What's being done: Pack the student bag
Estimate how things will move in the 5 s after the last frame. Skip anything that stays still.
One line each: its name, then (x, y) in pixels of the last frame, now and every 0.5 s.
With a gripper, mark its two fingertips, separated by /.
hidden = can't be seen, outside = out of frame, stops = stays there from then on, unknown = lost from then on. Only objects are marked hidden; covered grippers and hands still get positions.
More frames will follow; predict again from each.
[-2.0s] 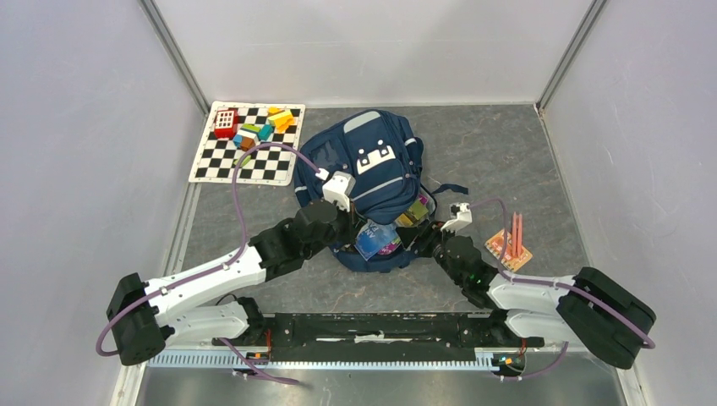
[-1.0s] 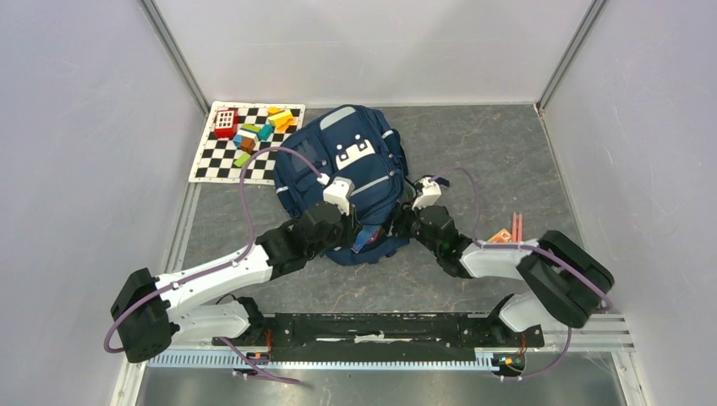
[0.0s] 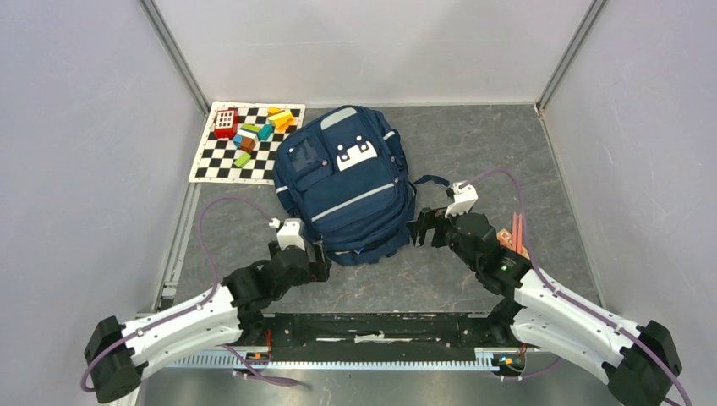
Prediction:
robot's left gripper: (300, 261)/(328, 261) (315, 254)/(329, 255) (329, 257)/(329, 257) (334, 259)/(334, 259) (335, 262)/(335, 262) (348, 264)/(348, 264) (385, 258)/(385, 258) (369, 246)/(393, 256) (325, 259)/(349, 256) (327, 258)/(348, 249) (329, 256)/(349, 245)
robot's right gripper: (408, 223)/(436, 216) (403, 224)/(431, 217) (398, 236)/(425, 230) (387, 235)/(411, 230) (390, 229)/(411, 228) (384, 229)/(384, 229) (385, 227)/(385, 227) (391, 225)/(408, 219) (391, 250)/(410, 239) (383, 265)/(400, 254) (374, 256)/(387, 248)

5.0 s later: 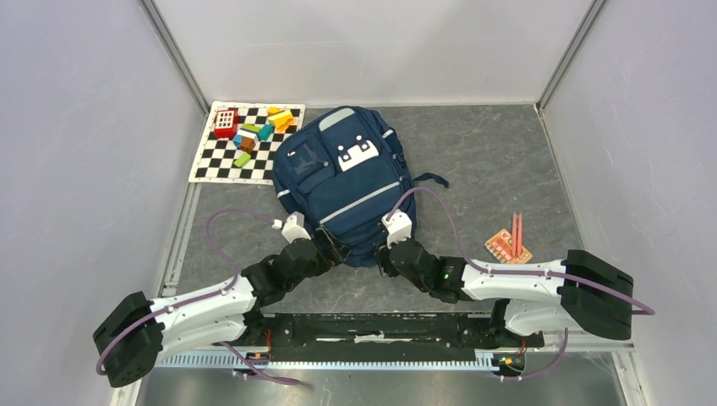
navy blue backpack: (344, 186) (344, 184) (342, 183) (342, 183) (342, 183) (343, 184) (344, 190) (339, 202) stops
robot's left gripper: (329, 256)/(349, 245) (340, 247)/(340, 247) (321, 247)/(326, 244) (320, 224)/(348, 227) (365, 230)/(388, 248) (379, 232)/(382, 235) (380, 240)/(380, 240) (340, 257)/(340, 257) (345, 241)/(364, 252) (378, 240)/(393, 251) (383, 248)/(383, 248)
robot's right gripper: (375, 255)/(387, 248) (393, 243)/(393, 243) (410, 222)/(410, 222) (402, 228)/(402, 228) (400, 234)/(400, 234) (403, 234)/(403, 234) (411, 223)/(411, 223) (408, 221)/(408, 221) (407, 225)/(407, 225) stops

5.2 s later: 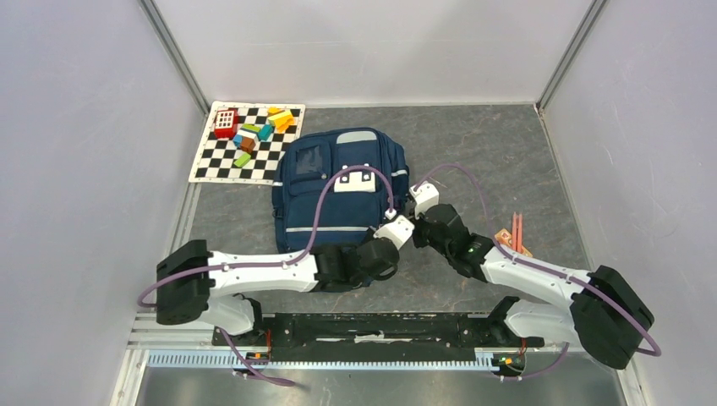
navy blue backpack: (339, 207) (341, 211) (341, 211) (342, 211) (342, 211) (342, 211) (344, 213) (347, 215) (349, 218) (352, 220) (356, 211)
robot's left gripper: (381, 249)/(381, 249) (370, 256)/(370, 256) (350, 257)/(369, 273) (300, 217)/(331, 219) (278, 217)/(307, 211) (290, 221)/(301, 219) (295, 220)/(296, 220) (295, 217)/(296, 217) (298, 219)/(299, 219) (298, 219)/(299, 219) (304, 218)/(305, 218)
robot's right gripper: (410, 223)/(410, 223) (407, 215)/(407, 215) (411, 216)/(425, 208) (384, 242)/(396, 220) (375, 238)/(384, 221) (378, 233)/(378, 233) (375, 244)/(375, 244) (374, 256)/(374, 256) (367, 279)/(367, 279) (338, 284)/(338, 284) (345, 266)/(345, 266)

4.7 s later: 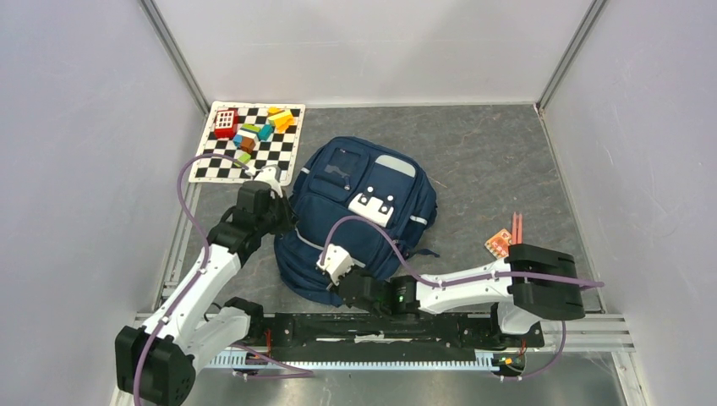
navy blue backpack: (352, 220) (360, 203) (355, 201) (360, 203) stops
robot's left gripper: (297, 218)/(298, 218) (323, 221)/(324, 221) (342, 231)/(343, 231) (341, 233)/(342, 233) (332, 235)/(346, 233) (317, 224)/(330, 222) (329, 224)/(329, 224) (317, 224)/(330, 222) (315, 205)/(345, 211) (362, 224)/(381, 251) (362, 223)/(377, 245)
robot's right gripper: (335, 277)/(335, 277) (378, 248)/(378, 248) (397, 236)/(397, 236) (356, 260)/(356, 260) (344, 260)/(344, 260) (346, 259)/(346, 259) (341, 259)/(341, 259) (327, 258)/(330, 255) (358, 249)/(381, 226) (430, 213)/(461, 205) (462, 221)/(494, 221)

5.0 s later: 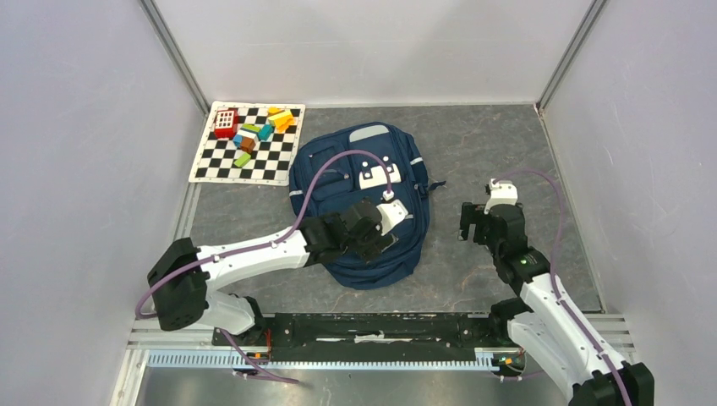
orange pen: hidden hidden hidden hidden hidden hidden hidden (448, 227) (435, 227) (416, 227) (397, 228)
robot's left gripper: (362, 223)/(377, 244) (361, 218)/(375, 236) (367, 222)/(367, 222) (365, 223)/(365, 223) (365, 223)/(365, 223) (363, 221)/(363, 221) (361, 219)/(361, 219) (367, 212)/(367, 213) (382, 203)/(382, 203) (389, 209)/(389, 209) (391, 208)/(391, 208)
robot's right gripper: (462, 221)/(494, 221) (471, 228)/(503, 231) (497, 234)/(524, 243) (506, 227)/(518, 230) (508, 229)/(517, 232) (509, 231)/(517, 233) (505, 228)/(506, 228) (468, 219)/(469, 219) (427, 233)/(428, 233) (406, 226)/(407, 226) (391, 220)/(391, 221)

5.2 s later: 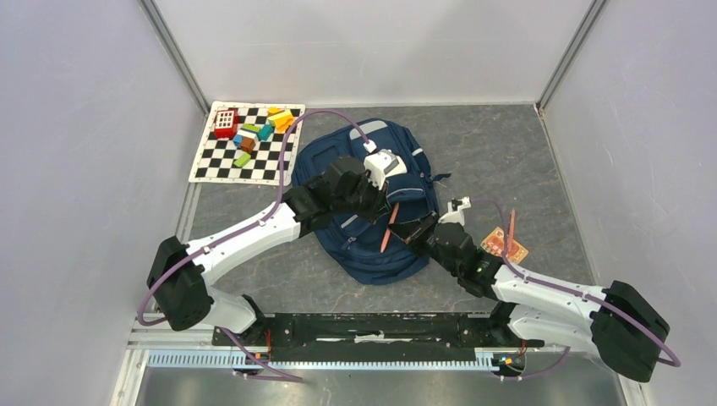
orange pen: (390, 228) (394, 219) (390, 216) stops
orange pen: (511, 231) (511, 231) (511, 231) (511, 231) (511, 231) hidden hidden hidden hidden hidden (446, 225)
robot's left gripper: (391, 208)/(391, 208) (390, 208)/(390, 208) (389, 207)/(389, 207) (385, 206)/(385, 206) (381, 204)/(382, 204) (381, 203)/(381, 204) (382, 205)/(382, 205) (383, 207)/(383, 207) (383, 207)/(383, 207) (381, 204)/(381, 204) (375, 197)/(375, 197)
robot's right gripper: (390, 226)/(391, 227) (399, 213)/(399, 214) (395, 202)/(400, 214) (392, 212)/(407, 223) (431, 221)/(459, 227) (482, 198)/(509, 207) (504, 222)/(518, 229) (509, 230)/(519, 233) (512, 231)/(514, 231) (502, 215)/(502, 215) (446, 226)/(446, 226)

